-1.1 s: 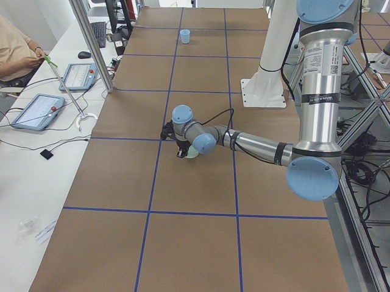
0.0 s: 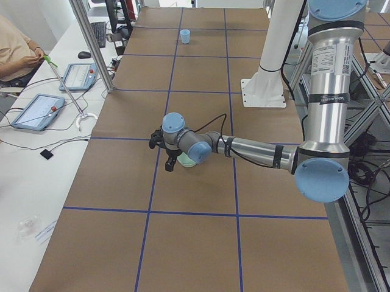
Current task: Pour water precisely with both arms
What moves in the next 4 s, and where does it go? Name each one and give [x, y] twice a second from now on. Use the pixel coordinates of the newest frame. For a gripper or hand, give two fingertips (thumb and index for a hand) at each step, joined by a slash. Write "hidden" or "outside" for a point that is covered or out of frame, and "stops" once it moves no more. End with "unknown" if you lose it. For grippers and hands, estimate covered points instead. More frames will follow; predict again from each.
human hand on the left: [39, 58]/[42, 60] [39, 57]/[42, 60] [40, 57]/[43, 60] [40, 58]/[43, 60] [39, 53]/[43, 57] [38, 48]/[42, 52] [37, 44]/[41, 48] [38, 43]/[43, 48] [39, 54]/[43, 58]
robot's left gripper: [171, 170]/[178, 155] [156, 189]/[166, 172] [153, 212]/[163, 191] [155, 218]/[164, 196] [158, 220]/[164, 197] [156, 223]/[162, 200] stops

